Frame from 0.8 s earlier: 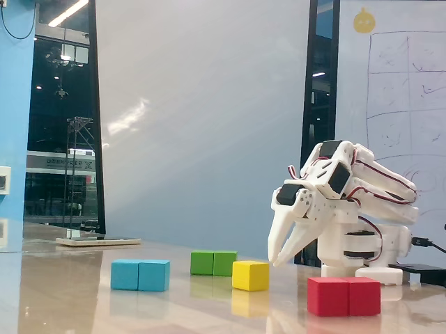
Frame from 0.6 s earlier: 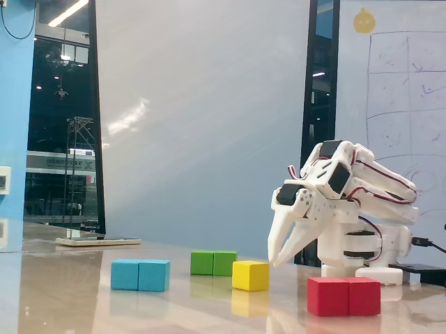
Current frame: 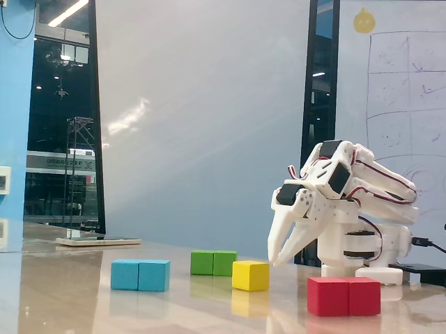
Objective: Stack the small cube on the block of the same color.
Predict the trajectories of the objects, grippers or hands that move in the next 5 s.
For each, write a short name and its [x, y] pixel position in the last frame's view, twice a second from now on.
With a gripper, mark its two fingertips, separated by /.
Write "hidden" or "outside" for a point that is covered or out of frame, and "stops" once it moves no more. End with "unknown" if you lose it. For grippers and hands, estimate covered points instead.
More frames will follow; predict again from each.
gripper: [273, 257]/[273, 257] [273, 257]/[273, 257] [273, 257]/[273, 257] [264, 211]/[264, 211] [212, 155]/[212, 155] [254, 210]/[254, 210] [249, 211]/[249, 211] [239, 219]/[239, 219] [277, 223]/[277, 223] [243, 221]/[243, 221] [285, 225]/[285, 225]

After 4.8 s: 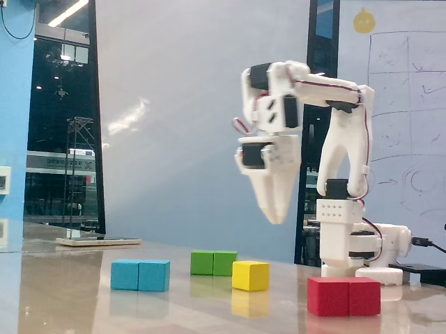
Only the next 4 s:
gripper: [273, 224]/[273, 224] [268, 224]/[268, 224] [235, 208]/[235, 208] [263, 232]/[263, 232] [265, 234]/[265, 234] [273, 249]/[273, 249] [272, 249]/[272, 249] [270, 248]/[270, 248] [267, 248]/[267, 248]

